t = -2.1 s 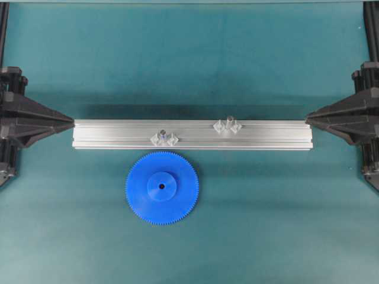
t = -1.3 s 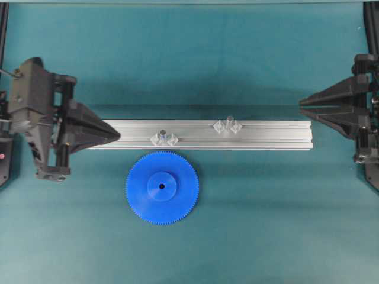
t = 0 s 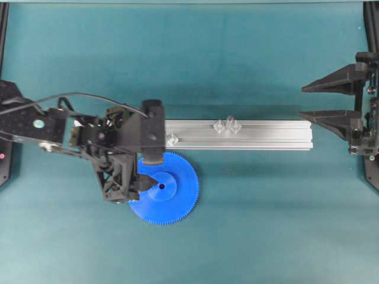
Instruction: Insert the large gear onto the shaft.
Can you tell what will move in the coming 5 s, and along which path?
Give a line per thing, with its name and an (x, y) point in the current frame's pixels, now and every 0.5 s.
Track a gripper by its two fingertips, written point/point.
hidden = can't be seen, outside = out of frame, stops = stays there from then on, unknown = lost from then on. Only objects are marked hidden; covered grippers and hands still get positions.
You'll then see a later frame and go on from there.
large blue gear: (162, 188) (162, 188) (162, 188) (162, 188) (162, 188) (162, 188) (162, 188) (162, 188) (162, 188) (169, 186) (178, 184)
robot's left gripper: (158, 144)/(158, 186) (162, 149)/(161, 189) (163, 160)/(162, 199) (169, 164)/(168, 202) (168, 166)/(167, 204) (170, 168)/(168, 206) (170, 169)/(168, 206) (170, 169)/(168, 206) (169, 172)/(168, 206) (171, 173)/(168, 205) (183, 167)/(179, 201)
robot's right gripper: (301, 116)/(305, 86) (302, 117)/(306, 87) (307, 118)/(310, 88) (310, 118)/(313, 87) (310, 118)/(314, 87) (310, 118)/(314, 87) (310, 118)/(314, 87) (310, 117)/(314, 88) (310, 117)/(314, 87) (311, 117)/(314, 87) (316, 119)/(319, 89)

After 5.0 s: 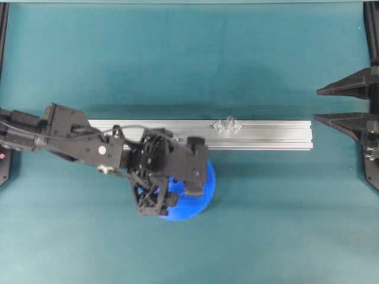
large blue gear: (178, 183) (200, 154) (221, 131) (233, 122) (233, 118) (232, 114) (233, 117) (233, 120) (234, 120) (231, 118) (229, 118)
robot's left gripper: (185, 166)/(181, 199) (209, 129)/(206, 165) (229, 109)/(225, 146) (242, 105)/(238, 142) (242, 103)/(238, 138) (243, 99)/(239, 132) (242, 101)/(239, 135) (240, 111)/(237, 145) (235, 102)/(232, 135) (229, 100)/(228, 133) (232, 97)/(231, 133)

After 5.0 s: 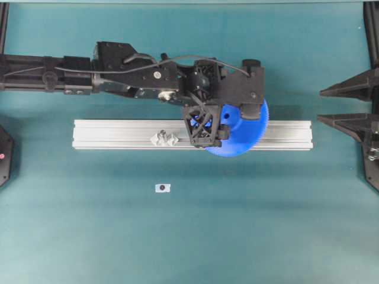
robot's left gripper: (232, 97)/(230, 133) (247, 94)/(245, 132) (244, 96)/(242, 133) (241, 98)/(239, 135) (237, 99)/(234, 136) (240, 100)/(235, 137) (249, 84)/(245, 123) (243, 88)/(241, 122) (227, 92)/(225, 126) (233, 96)/(232, 130) (236, 90)/(234, 124)

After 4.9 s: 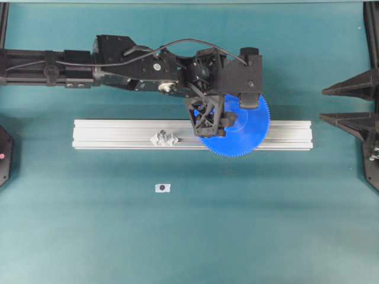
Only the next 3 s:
robot's left gripper: (236, 91)/(234, 125) (246, 83)/(245, 119) (247, 106)/(245, 141) (237, 100)/(237, 134) (224, 100)/(225, 134) (236, 101)/(236, 136) (235, 94)/(236, 128)

